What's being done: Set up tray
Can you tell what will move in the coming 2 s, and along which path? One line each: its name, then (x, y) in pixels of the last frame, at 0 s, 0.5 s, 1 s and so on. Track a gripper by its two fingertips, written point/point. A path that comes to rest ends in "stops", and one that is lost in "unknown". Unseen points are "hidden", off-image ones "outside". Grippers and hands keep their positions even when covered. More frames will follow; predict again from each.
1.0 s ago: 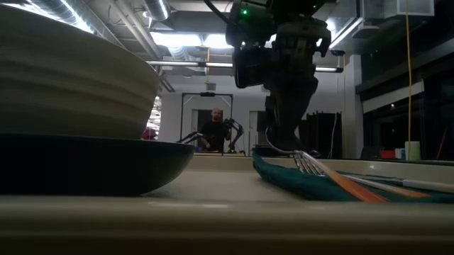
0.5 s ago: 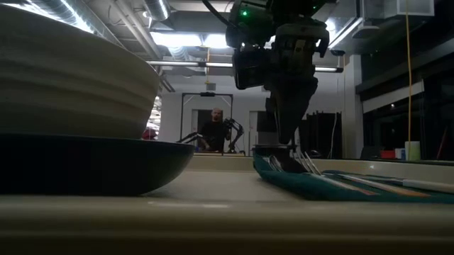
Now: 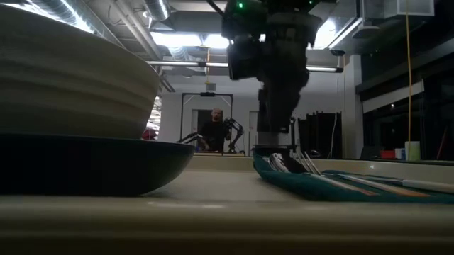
robot's right gripper: (276, 128)/(275, 133) outside outside outside outside

